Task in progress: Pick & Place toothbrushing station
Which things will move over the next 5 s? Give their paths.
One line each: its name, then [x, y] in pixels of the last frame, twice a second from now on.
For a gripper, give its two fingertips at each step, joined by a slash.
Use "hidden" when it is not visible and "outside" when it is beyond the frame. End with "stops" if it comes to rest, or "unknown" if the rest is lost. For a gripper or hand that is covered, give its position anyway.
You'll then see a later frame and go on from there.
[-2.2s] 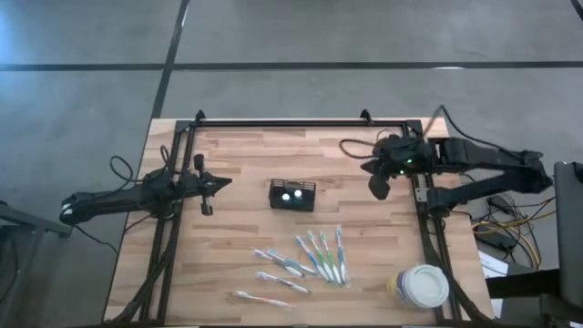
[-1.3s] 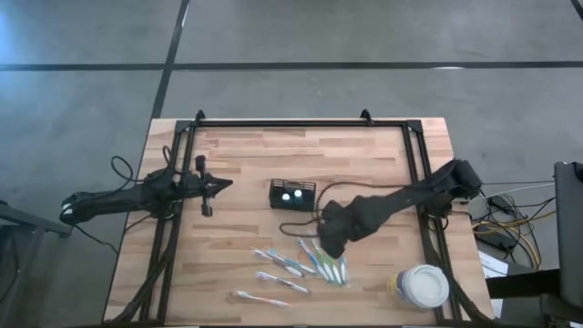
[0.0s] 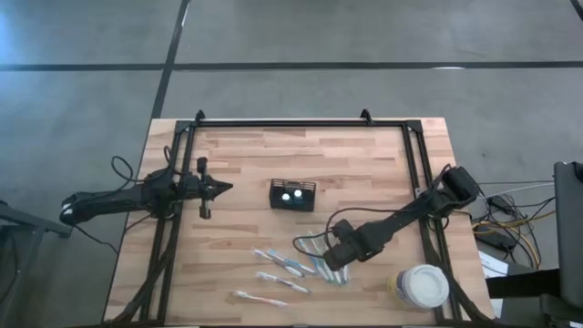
blue and white toothbrush: [341, 255] [347, 252] [341, 231] [339, 204] [348, 192] [363, 187] [374, 180] [361, 167] [319, 162] [310, 166] [310, 173]
robot's right gripper: [337, 252]/[346, 245] [341, 248]/[343, 246] [332, 229]/[332, 229] [337, 201]/[337, 201] [354, 183]/[354, 183] [375, 184]/[375, 183] [378, 178]/[378, 178] [364, 165]/[364, 165] [315, 162]/[315, 162] [307, 165]/[307, 165] [309, 174]/[309, 174]

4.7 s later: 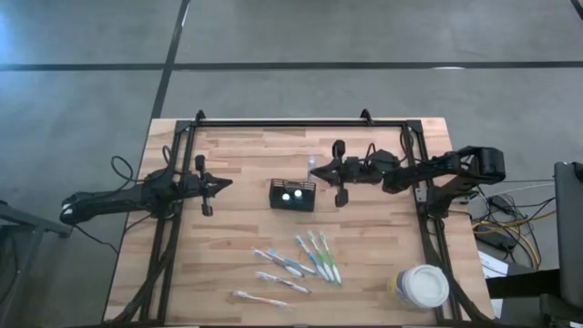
blue and white toothbrush: [311, 169] [309, 176] [306, 180] [304, 183] stops
robot's right gripper: [310, 171]/[310, 171] [307, 176]/[307, 176] [304, 180]/[304, 180] [303, 183]/[303, 183] [303, 185]/[303, 178] [311, 180]/[312, 168] [341, 167]/[341, 160] [356, 177]/[356, 177] [341, 199]/[341, 198] [325, 224]/[325, 223] [321, 246]/[325, 237]

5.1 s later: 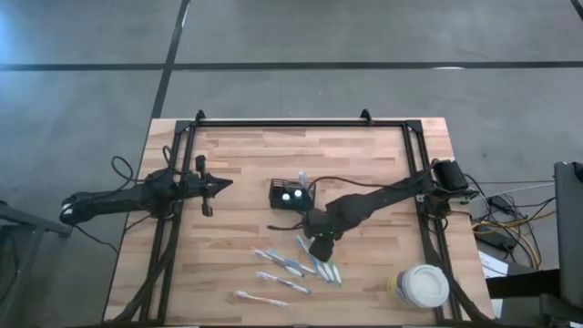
green and white toothbrush: [331, 258] [331, 258] [331, 257] [335, 251] [329, 229] [312, 205] [292, 199] [268, 191] [260, 184] [259, 185] [249, 187]
robot's left gripper: [232, 182]/[233, 183] [232, 182]/[232, 182] [232, 182]/[232, 182] [232, 182]/[232, 182] [231, 179]/[231, 180] [228, 176]/[228, 177] [229, 174]/[229, 177] [249, 171]/[247, 187] [258, 173]/[254, 193] [263, 174]/[260, 190] [260, 186]/[259, 187]
robot's right gripper: [322, 246]/[327, 237] [321, 250]/[327, 242] [325, 249]/[329, 242] [330, 243]/[330, 242] [319, 223]/[319, 222] [310, 199]/[310, 199] [289, 192]/[289, 192] [254, 189]/[254, 189] [252, 181]/[252, 180] stops

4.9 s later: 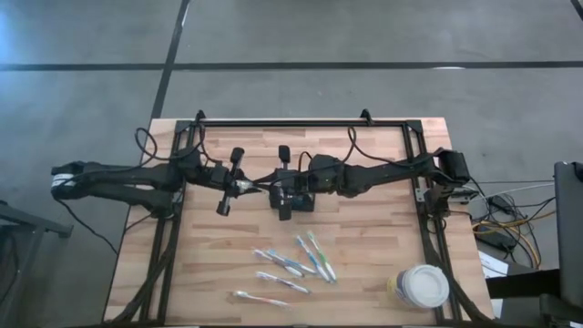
green and white toothbrush: [254, 187] [229, 186] [206, 177] [212, 179] [216, 180] [228, 174] [266, 176] [279, 183] [282, 187] stops
robot's left gripper: [260, 186]/[259, 187] [238, 185]/[238, 186] [217, 175]/[217, 177] [225, 178]/[225, 179] [226, 179]/[226, 180] [238, 171]/[238, 172] [281, 169]/[280, 171] [288, 176]/[287, 177] [290, 181]/[290, 183] [289, 180]/[288, 187] [278, 168]/[276, 186]
robot's right gripper: [252, 181]/[252, 181] [279, 179]/[279, 172] [340, 182]/[340, 182] [362, 180]/[362, 180] [365, 180]/[365, 180] [361, 181]/[361, 181] stops

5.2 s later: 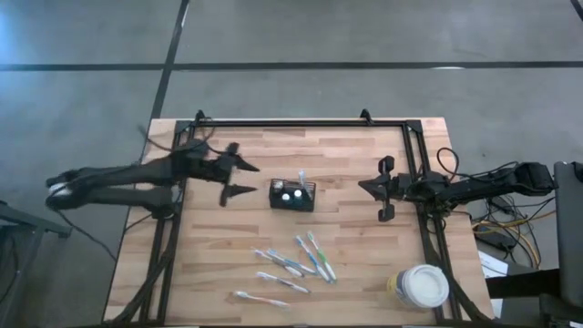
robot's left gripper: [258, 168]/[256, 186] [223, 174]/[223, 175] [226, 178]/[226, 178] stops
robot's right gripper: [358, 183]/[358, 183] [357, 184]/[357, 184] [355, 185]/[355, 185] [339, 184]/[339, 183] [319, 209]/[319, 209] [304, 246]/[304, 245] [301, 260]/[304, 251] [298, 252]/[302, 243] [304, 250]/[308, 242] [306, 251]/[309, 245] [305, 246]/[305, 246]

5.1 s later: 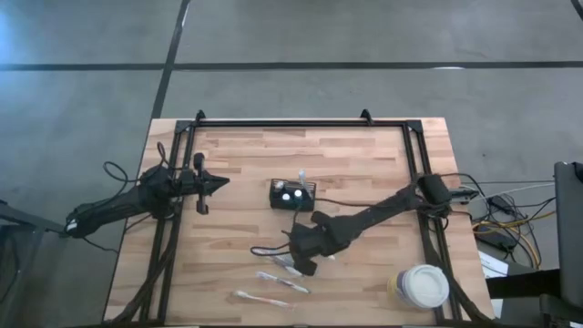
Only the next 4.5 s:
blue and white toothbrush: [311, 247] [304, 234] [346, 196] [357, 190] [361, 184] [351, 179] [320, 177] [308, 176] stops
robot's right gripper: [302, 245]/[302, 245] [300, 239]/[300, 239] [349, 195]/[349, 195] [357, 192]/[357, 192] [363, 191]/[363, 191] [351, 176]/[351, 176] [314, 172]/[314, 172] [303, 178]/[303, 178] stops

